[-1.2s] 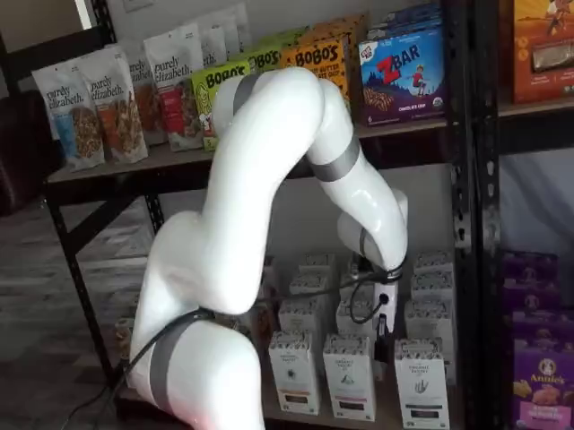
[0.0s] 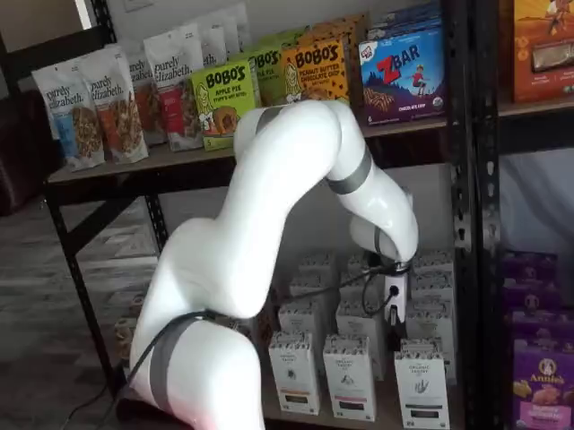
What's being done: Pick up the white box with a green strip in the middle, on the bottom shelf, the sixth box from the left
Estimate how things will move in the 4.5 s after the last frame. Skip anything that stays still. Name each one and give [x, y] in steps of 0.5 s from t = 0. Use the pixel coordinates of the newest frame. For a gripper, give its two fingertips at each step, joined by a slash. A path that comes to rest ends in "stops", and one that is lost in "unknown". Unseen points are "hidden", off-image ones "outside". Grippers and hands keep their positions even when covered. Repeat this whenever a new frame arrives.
white box with green strip: [422, 385] [422, 385] [422, 385] [422, 385] [422, 385] [421, 387] [415, 394] [403, 401] [384, 399] [364, 394]
gripper: [394, 345]/[396, 317] [399, 352]/[401, 324] [406, 367]/[406, 339] [408, 374]/[409, 345] [409, 372]/[410, 348] [409, 371]/[409, 352] [404, 378]/[405, 360] [390, 387]/[391, 367] [371, 385]/[373, 364] [349, 377]/[352, 355]

